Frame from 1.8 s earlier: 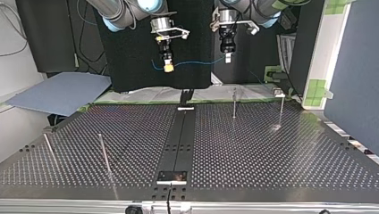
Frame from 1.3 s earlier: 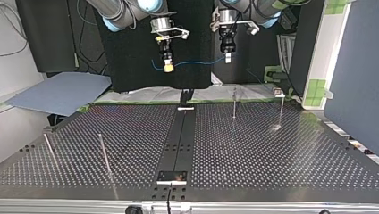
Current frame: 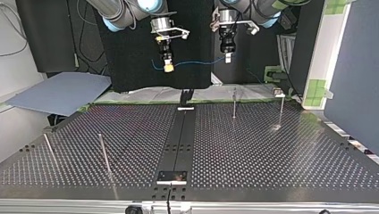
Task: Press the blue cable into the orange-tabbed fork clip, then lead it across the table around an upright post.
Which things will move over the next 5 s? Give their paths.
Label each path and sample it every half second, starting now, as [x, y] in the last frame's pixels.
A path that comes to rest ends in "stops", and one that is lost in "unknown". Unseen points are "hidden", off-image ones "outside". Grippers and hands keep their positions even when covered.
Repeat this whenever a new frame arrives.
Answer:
blue cable: [214, 62] [214, 62] [214, 62] [214, 62] [214, 62] [214, 61] [215, 61] [218, 60] [221, 60] [222, 65] [223, 70]
robot's left gripper: [228, 62] [228, 62] [228, 62] [228, 62] [228, 62] [228, 60] [228, 60] [228, 60] [230, 60] [236, 65] [242, 70]
robot's right gripper: [169, 68] [169, 68] [169, 68] [169, 68] [169, 68] [169, 68] [169, 68] [180, 64] [184, 65] [185, 71] [187, 72]

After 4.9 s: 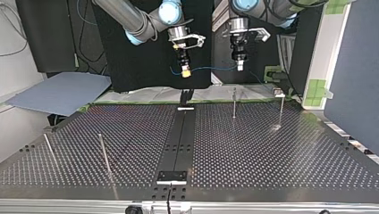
blue cable: [223, 70] [224, 72] [222, 75] [220, 78] [220, 83] [219, 85] [219, 87] [219, 88] [218, 88] [217, 90] [214, 92]
robot's left gripper: [241, 70] [247, 70] [245, 71] [243, 79] [244, 84] [243, 86] [246, 92] [248, 92] [246, 94] [247, 96] [247, 100]
robot's right gripper: [187, 73] [188, 74] [186, 82] [183, 81] [181, 85] [181, 87] [179, 89] [179, 89] [178, 86] [175, 87] [171, 89]

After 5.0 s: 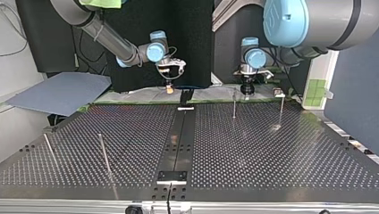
blue cable: [214, 92] [212, 96] [209, 100] [208, 101] [210, 100] [211, 98] [213, 95] stops
robot's left gripper: [247, 100] [250, 103] [250, 104] [254, 102] [250, 97] [249, 91] [244, 89] [250, 76] [243, 71] [234, 80] [235, 82]
robot's right gripper: [171, 89] [167, 99] [159, 106] [152, 107] [157, 107] [159, 106] stops

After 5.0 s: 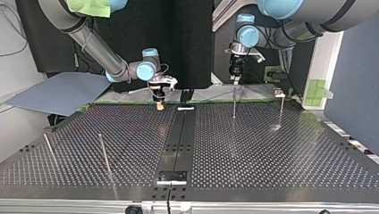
robot's left gripper: [235, 82] [236, 83] [236, 84] [236, 83] [232, 82] [222, 88] [222, 95] [223, 99] stops

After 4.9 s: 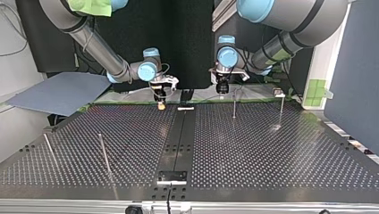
blue cable: [216, 96] [213, 101] [210, 111] [208, 125] [204, 138] [192, 152] [168, 148] [153, 144] [148, 151] [150, 158] [150, 158]
robot's left gripper: [222, 99] [217, 100] [213, 114] [214, 127] [212, 139] [211, 154] [175, 153] [155, 149] [144, 161] [136, 174] [139, 168]
robot's right gripper: [163, 105] [161, 112] [163, 119] [157, 133] [148, 150] [114, 162] [70, 171] [58, 169] [47, 167] [40, 164] [43, 159]

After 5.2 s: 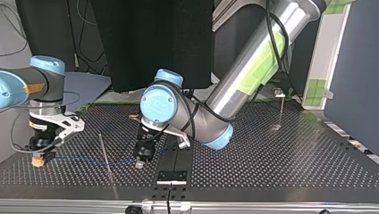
blue cable: [150, 156] [153, 150] [156, 143] [157, 141] [156, 141] [154, 140] [152, 140] [149, 141] [148, 142] [150, 137] [150, 130]
robot's left gripper: [139, 167] [138, 159] [142, 152] [140, 150] [142, 150] [144, 144] [144, 144] [144, 145] [144, 146] [146, 141] [149, 133]
robot's right gripper: [43, 158] [53, 153] [69, 146] [85, 133] [93, 122] [94, 112] [98, 101] [97, 93] stops

